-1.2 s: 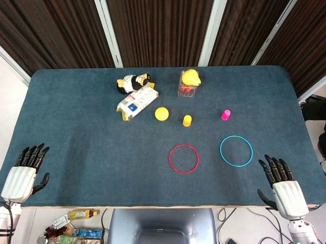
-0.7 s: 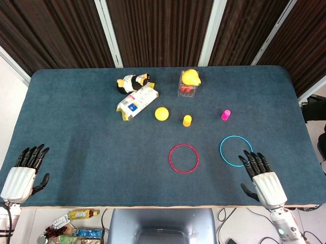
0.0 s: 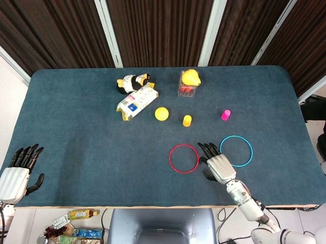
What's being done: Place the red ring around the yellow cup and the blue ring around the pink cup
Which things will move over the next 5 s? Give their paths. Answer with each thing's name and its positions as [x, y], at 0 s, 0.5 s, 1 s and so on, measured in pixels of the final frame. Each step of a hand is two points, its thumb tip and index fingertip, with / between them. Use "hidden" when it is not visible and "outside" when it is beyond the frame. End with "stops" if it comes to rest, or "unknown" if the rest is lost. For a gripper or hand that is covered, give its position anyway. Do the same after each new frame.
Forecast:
red ring: [184, 159] [184, 159] [184, 159] [184, 160] [186, 157] [190, 143] [196, 122] [195, 118] [194, 120] stops
right robot hand: [204, 170]/[200, 158] [194, 171]/[191, 162] [192, 171]/[189, 164] [192, 171]/[190, 164] [193, 170]/[190, 162] [195, 157]/[193, 149] [199, 136]/[198, 128] [197, 133]/[196, 120] [200, 140]/[195, 123] [222, 156]/[218, 142] [255, 176]/[253, 167]

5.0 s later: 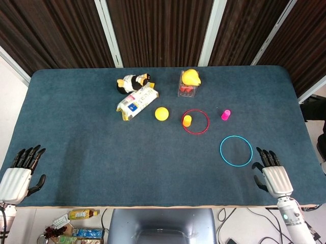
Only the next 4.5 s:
blue ring: [236, 151] [236, 151] [236, 151] [236, 150] [239, 151] [244, 150] [244, 144] [238, 128] [227, 118] [219, 115]
right robot hand: [255, 176]/[253, 167] [251, 169]/[250, 162] [246, 166]/[244, 159] [242, 167]/[240, 160] [242, 168]/[240, 161] [242, 167]/[240, 160] [238, 158]/[237, 151] [231, 143]/[230, 136] [225, 134]/[223, 125] [225, 133]/[222, 117]

